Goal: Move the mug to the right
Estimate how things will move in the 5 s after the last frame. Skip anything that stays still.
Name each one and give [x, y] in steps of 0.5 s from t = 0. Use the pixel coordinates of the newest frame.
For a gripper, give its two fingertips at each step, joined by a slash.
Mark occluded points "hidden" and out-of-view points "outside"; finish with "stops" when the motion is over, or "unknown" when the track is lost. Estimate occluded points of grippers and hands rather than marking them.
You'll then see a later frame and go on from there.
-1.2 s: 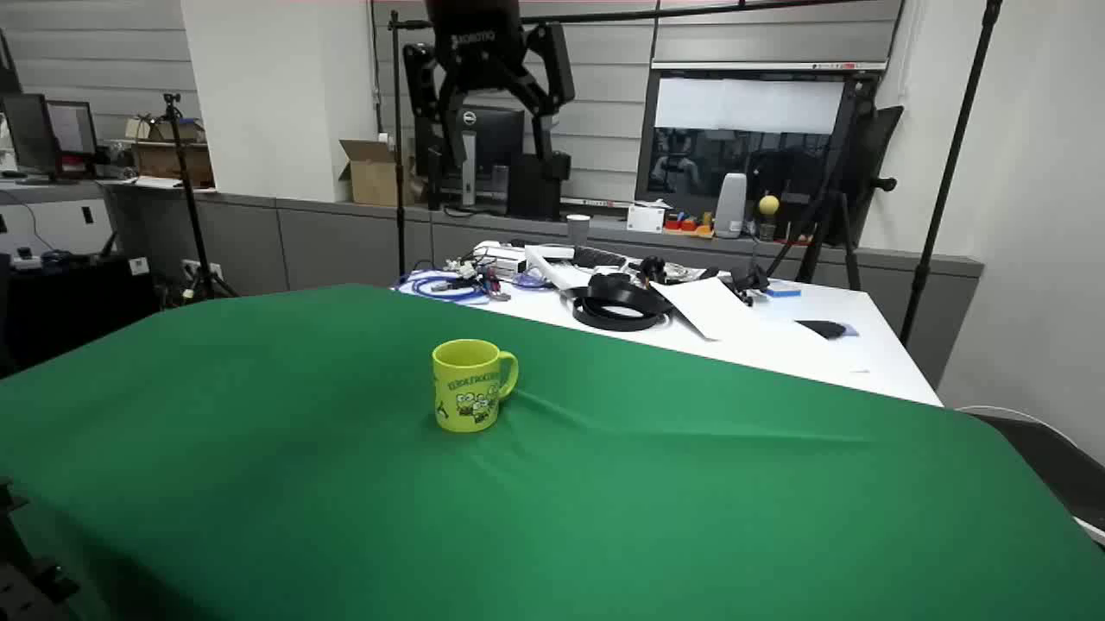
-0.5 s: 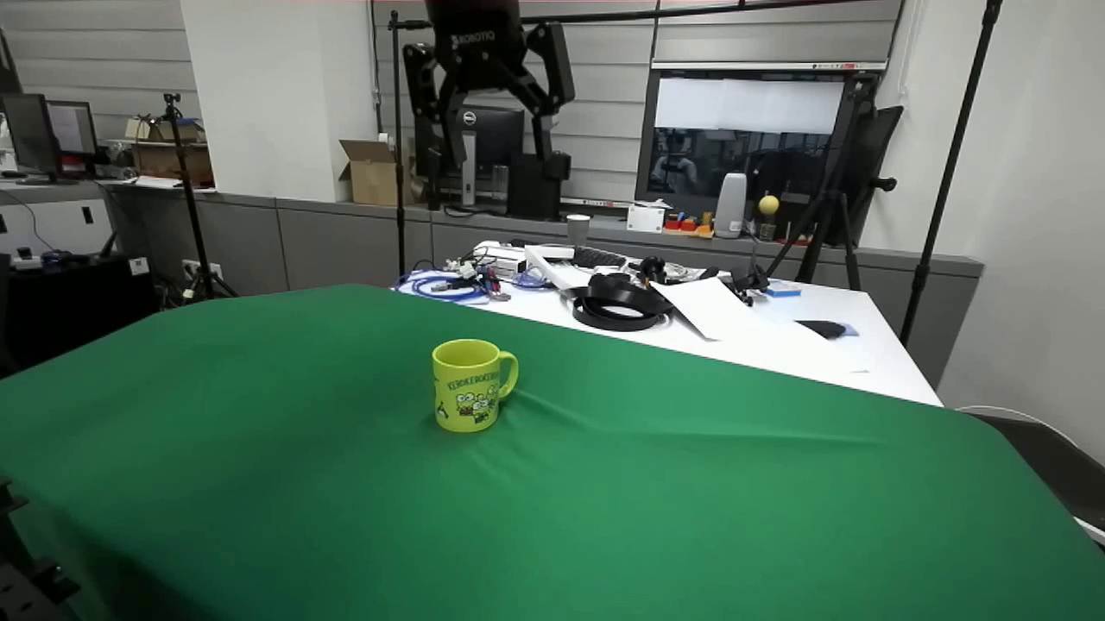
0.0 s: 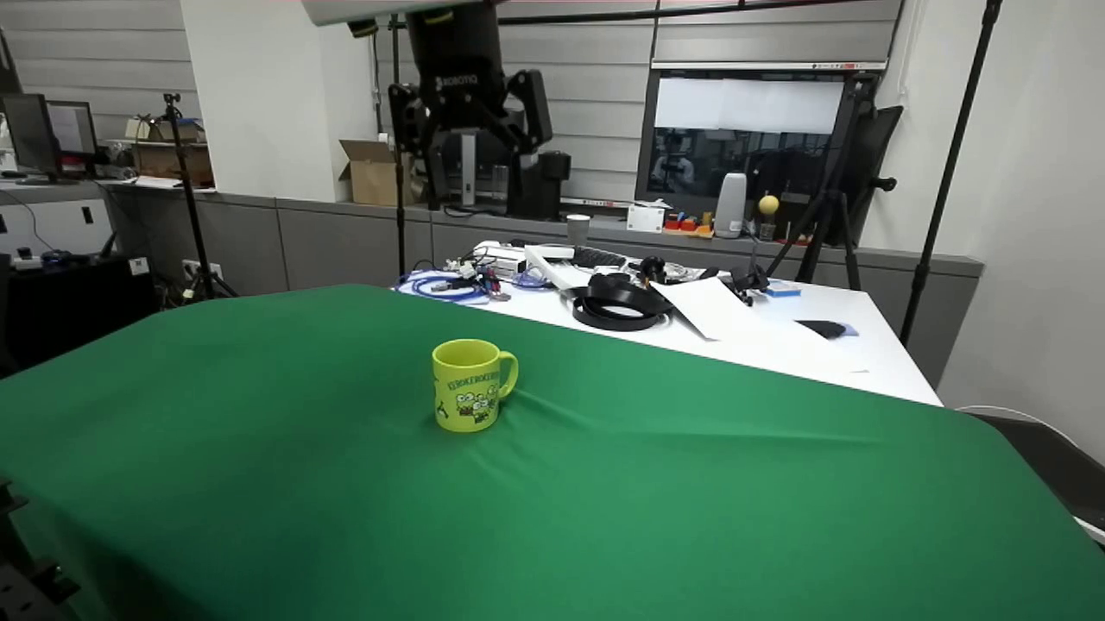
yellow-green cartoon mug: [471, 385] [471, 385] [471, 385] [471, 385] [471, 385] [471, 385] [482, 385] [502, 386] [525, 391] [556, 421] [557, 432]
black two-finger gripper: [435, 204]/[523, 198] [445, 254]/[526, 252] [455, 305]/[529, 306] [464, 347]/[530, 351] [471, 354]/[519, 362] [478, 362]/[509, 374] [494, 369]/[513, 381] [516, 375]/[528, 383] [541, 385]/[548, 390] [573, 419]/[579, 426] [567, 433]/[577, 443]

